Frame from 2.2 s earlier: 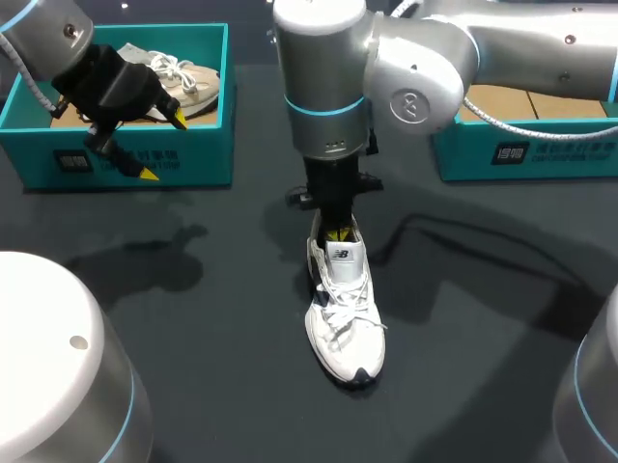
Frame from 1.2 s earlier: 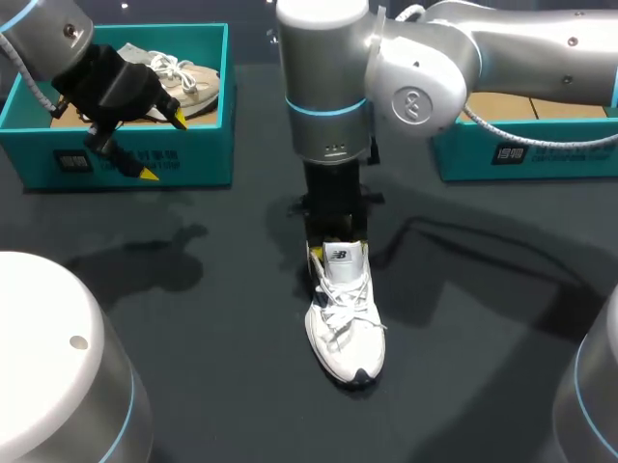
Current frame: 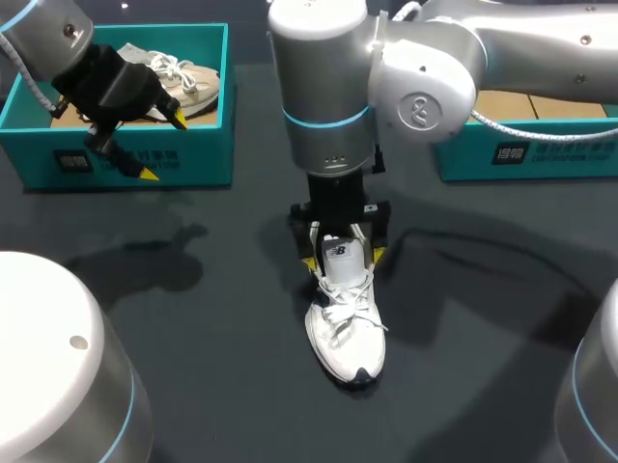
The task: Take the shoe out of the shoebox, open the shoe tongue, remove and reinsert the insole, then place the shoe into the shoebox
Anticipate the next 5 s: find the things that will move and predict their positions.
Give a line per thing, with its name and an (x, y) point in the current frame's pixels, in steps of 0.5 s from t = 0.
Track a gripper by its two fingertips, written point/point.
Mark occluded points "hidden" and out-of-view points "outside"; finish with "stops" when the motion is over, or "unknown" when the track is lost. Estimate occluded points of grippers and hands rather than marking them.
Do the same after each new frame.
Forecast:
robot's right gripper: (315, 268)/(369, 260) (320, 287)/(372, 281) (323, 305)/(365, 300) (337, 289)/(358, 284) (332, 273)/(348, 269) (336, 262)/(351, 257) (337, 256)/(351, 251) (326, 215)/(345, 198) (319, 225)/(341, 177) (327, 218)/(329, 168) (327, 224)/(322, 178)

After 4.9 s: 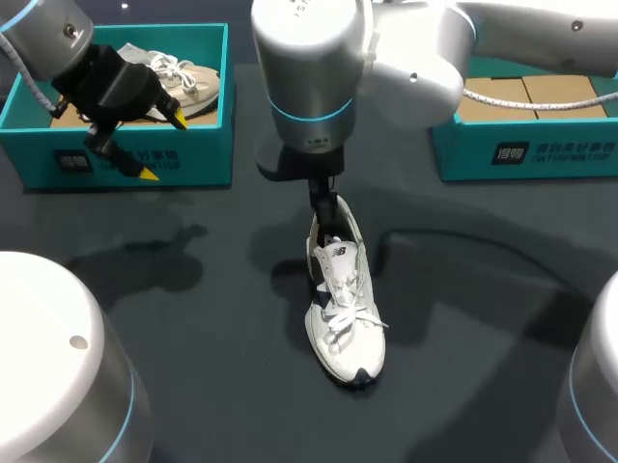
white sneaker: (344, 297) (344, 297) (344, 297) (344, 297) (344, 297) (344, 294) (356, 273) (386, 229) (415, 193) (446, 160) (528, 99)
robot's right gripper: (326, 221)/(321, 174) (330, 230)/(325, 186) (333, 232)/(328, 199) (334, 234)/(328, 207) (332, 233)/(327, 209) (331, 227)/(329, 218) (336, 218)/(334, 212) (365, 169)/(363, 163) (391, 133)/(389, 127) (418, 91)/(416, 84) (508, 32)/(506, 26)

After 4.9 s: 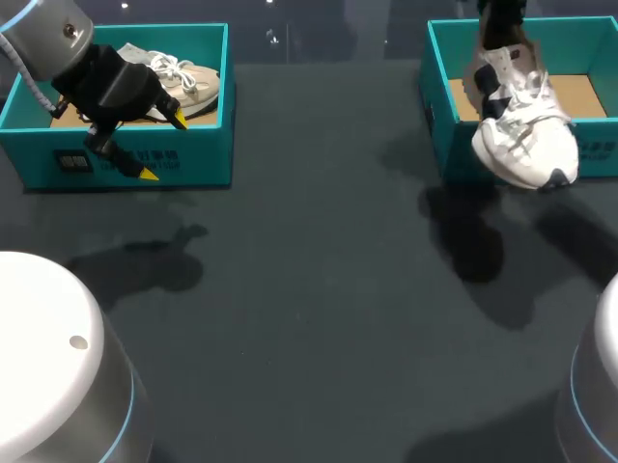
white sneaker: (521, 103) (556, 83) (591, 62) (613, 54) (610, 70) (594, 67) (577, 38) (570, 32) (563, 25) (551, 57) (552, 70)
robot's right gripper: (491, 42)/(488, 36) (555, 3)/outside outside outside outside outside outside outside outside outside outside

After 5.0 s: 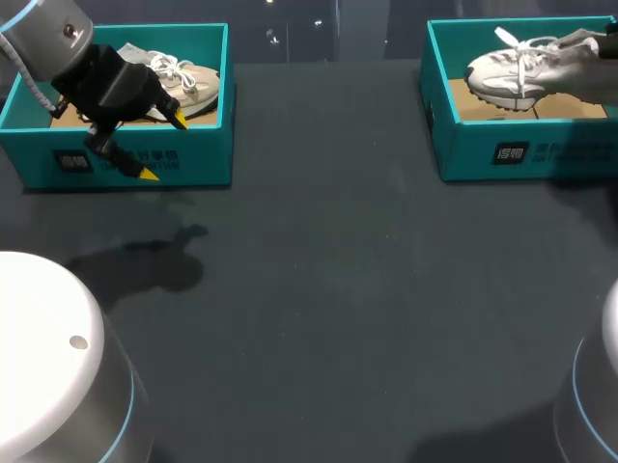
white sneaker: (552, 70) (549, 86) (546, 102) (543, 116) (541, 122) stops
robot's right gripper: outside outside outside (614, 111)/outside (615, 118)/outside (614, 125)/outside (612, 127)/outside (605, 126)/outside (597, 123)/outside (592, 106)/outside (601, 70)/outside

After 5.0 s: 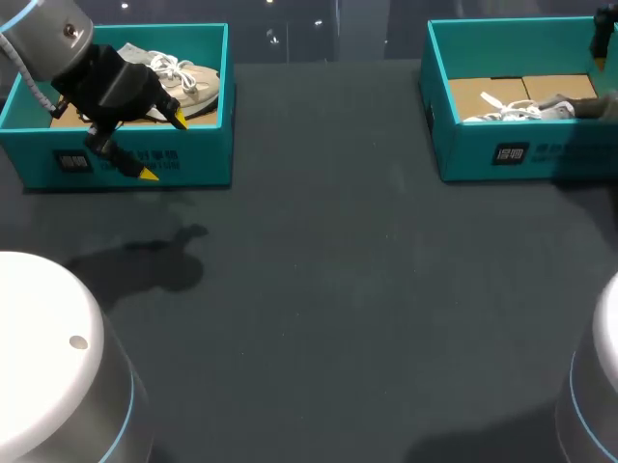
robot's left gripper: (180, 133)/(155, 178) (180, 133)/(155, 178) (170, 118)/(137, 161) (142, 89)/(97, 116) (135, 90)/(87, 108) (105, 70)/(57, 81) (95, 54)/(47, 63) (90, 51)/(44, 54) (92, 61)/(50, 62) (93, 66)/(56, 67) (91, 74)/(59, 74)
robot's right gripper: (601, 70)/outside (610, 55)/outside stops

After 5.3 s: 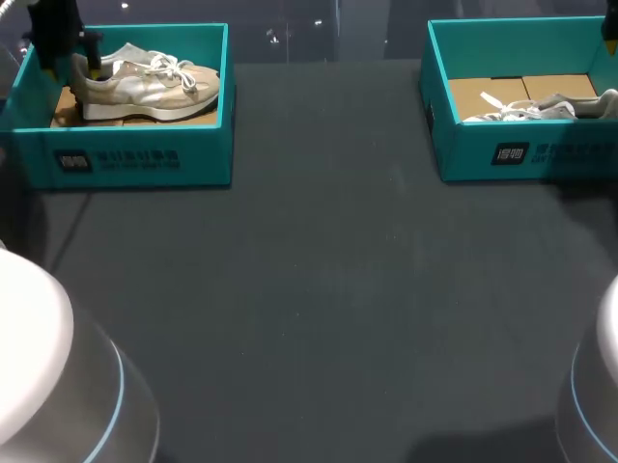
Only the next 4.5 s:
beige sneaker: (143, 86) (143, 86) (143, 86) (140, 81) (136, 73) (129, 62) (116, 43) (108, 30) (109, 38) (130, 63)
robot's left gripper: (91, 80)/(58, 80) (92, 86)/(62, 86) (91, 90)/(63, 89) (82, 92)/(69, 92) (76, 90)/(68, 90) (63, 71)/(55, 71) (45, 50)/(36, 50) (30, 37)/(20, 37) (25, 41)/(15, 40) (42, 73)/(31, 72)

